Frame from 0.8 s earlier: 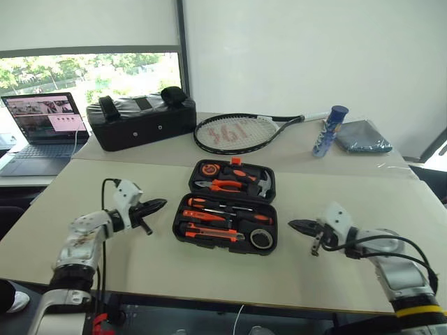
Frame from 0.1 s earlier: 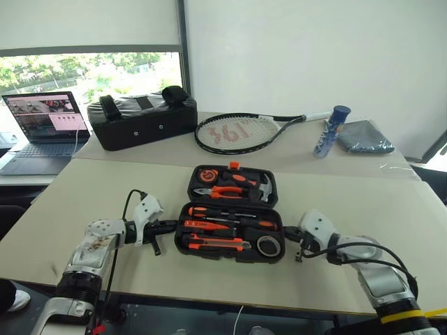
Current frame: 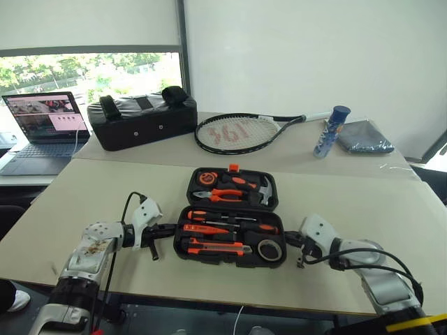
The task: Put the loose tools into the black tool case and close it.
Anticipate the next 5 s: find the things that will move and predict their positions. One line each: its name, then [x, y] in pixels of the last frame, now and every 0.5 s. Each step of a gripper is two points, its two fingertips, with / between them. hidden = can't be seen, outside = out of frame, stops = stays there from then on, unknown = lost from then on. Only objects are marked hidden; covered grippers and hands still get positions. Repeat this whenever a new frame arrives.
black tool case with orange latch: [230, 218] [229, 228] [227, 237] [227, 239] [228, 239] [228, 235] [228, 227] [225, 226] [212, 243] [204, 260] [196, 272]
left gripper: [177, 225]/[177, 229] [169, 217]/[176, 222] [160, 208]/[174, 216] [187, 205]/[187, 208] [191, 207]/[191, 211] [187, 203]/[186, 207] [182, 199]/[182, 203] [173, 196]/[176, 205] [164, 201]/[172, 227] [156, 214]/[160, 250] [139, 236]/[137, 262]
right gripper: [283, 234]/[283, 237] [292, 226]/[284, 234] [301, 218]/[285, 230] [277, 214]/[277, 217] [273, 215]/[273, 219] [274, 210]/[274, 215] [279, 206]/[278, 211] [285, 212]/[281, 222] [278, 236]/[271, 260] [284, 247]/[281, 272] [291, 265]/[290, 282]

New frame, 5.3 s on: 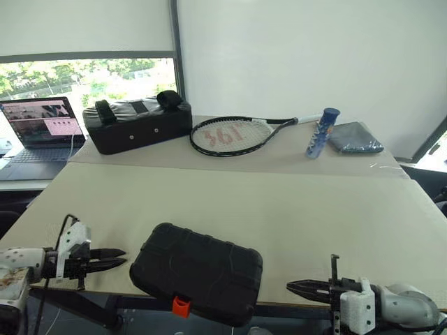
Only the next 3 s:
black tool case with orange latch: [198, 274] [207, 270] [236, 235] [243, 228] [239, 228] stops
left gripper: [126, 252]/[127, 260] [146, 257]/[145, 262] [179, 245]/[179, 248] [191, 234]/[191, 236] [232, 205]/[232, 208] [237, 207]/[237, 210] [240, 209]/[241, 211]
right gripper: [287, 284]/[286, 288] [269, 277]/[269, 281] [292, 227]/[292, 230] [300, 228]/[300, 230] [268, 259]/[268, 261] [255, 257]/[255, 259] [243, 254]/[243, 256]

